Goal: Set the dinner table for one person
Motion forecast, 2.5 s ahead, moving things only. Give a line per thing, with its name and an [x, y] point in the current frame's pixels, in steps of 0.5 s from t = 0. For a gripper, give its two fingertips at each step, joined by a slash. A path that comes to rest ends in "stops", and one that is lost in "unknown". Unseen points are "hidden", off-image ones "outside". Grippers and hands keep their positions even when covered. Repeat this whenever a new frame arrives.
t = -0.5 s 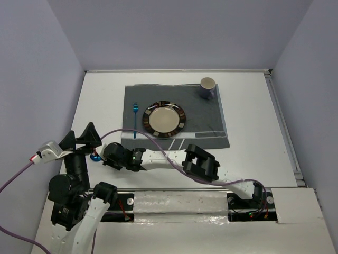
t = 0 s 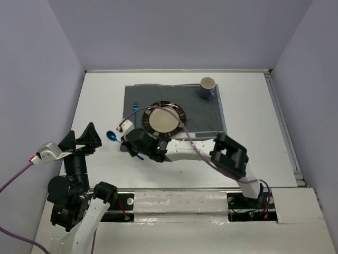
blue metal spoon: [124, 144] [181, 112] [194, 114] stops
robot's left gripper: [72, 129]/[90, 122] [74, 129]/[92, 123] [76, 129]/[94, 123] [77, 129]/[95, 123] [93, 120]/[113, 117] [107, 119]/[125, 118]
robot's right gripper: [126, 144]/[126, 144] [181, 113]/[181, 113] [195, 114]/[195, 114] [191, 116]/[200, 116] [195, 98]/[210, 99] [227, 106]/[242, 108]

